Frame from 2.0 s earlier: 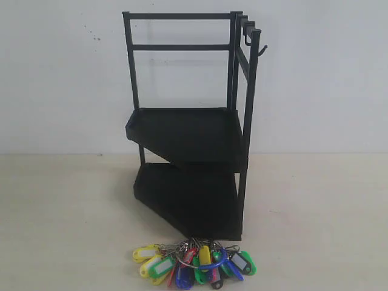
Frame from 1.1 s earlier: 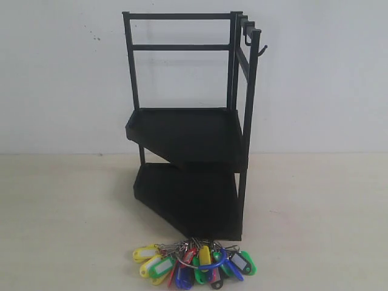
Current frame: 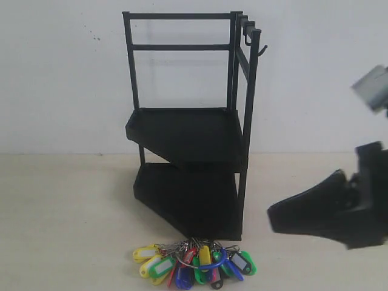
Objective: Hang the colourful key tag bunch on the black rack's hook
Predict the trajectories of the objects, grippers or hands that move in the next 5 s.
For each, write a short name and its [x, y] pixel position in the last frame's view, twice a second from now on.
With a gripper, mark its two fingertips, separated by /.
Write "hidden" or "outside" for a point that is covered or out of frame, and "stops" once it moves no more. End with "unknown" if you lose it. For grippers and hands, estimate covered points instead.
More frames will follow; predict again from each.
colourful key tag bunch: [194, 264] [194, 264] [194, 264] [194, 264] [194, 264] [196, 264] [203, 261] [205, 261] [195, 256] [181, 245] [192, 262]
robot's right gripper: [266, 205]/[266, 205] [204, 278]/[223, 248] outside/[229, 266] [204, 277]/[213, 241] [197, 281]/[205, 246] [197, 280]/[206, 246] [204, 268]/[205, 265] [197, 258]/[198, 255] [186, 221]/[187, 219] [175, 174]/[177, 171] [193, 217]/[194, 214]

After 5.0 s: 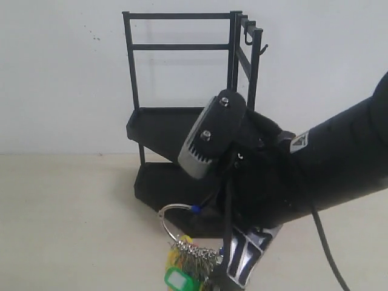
colourful key tag bunch: [192, 262] [192, 266] [241, 255] [290, 252] [307, 232] [317, 202] [325, 132] [305, 91] [280, 89] [270, 97] [270, 101]
robot's right gripper: [193, 217]/[194, 214] [189, 228]/[190, 225] [221, 202]/[223, 200] [272, 219]/[273, 216] [291, 200]/[293, 198] [293, 179]/[294, 177] [312, 92]/[315, 90] [293, 37]/[295, 35] [270, 45]/[273, 44] [264, 55]/[266, 54] [263, 56]/[266, 55]

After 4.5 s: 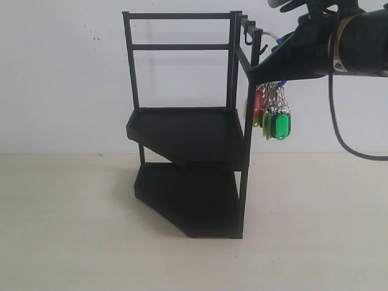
colourful key tag bunch: [270, 97] [270, 101] [270, 105] [254, 109] [249, 111] stops
robot's right gripper: [264, 55]/[266, 54] [263, 56]/[266, 55] [257, 64]/[260, 63] [247, 70]/[275, 61] [293, 39]/[325, 29] [359, 48]/outside [345, 186]/[345, 186] [332, 203]/[333, 203] outside outside outside

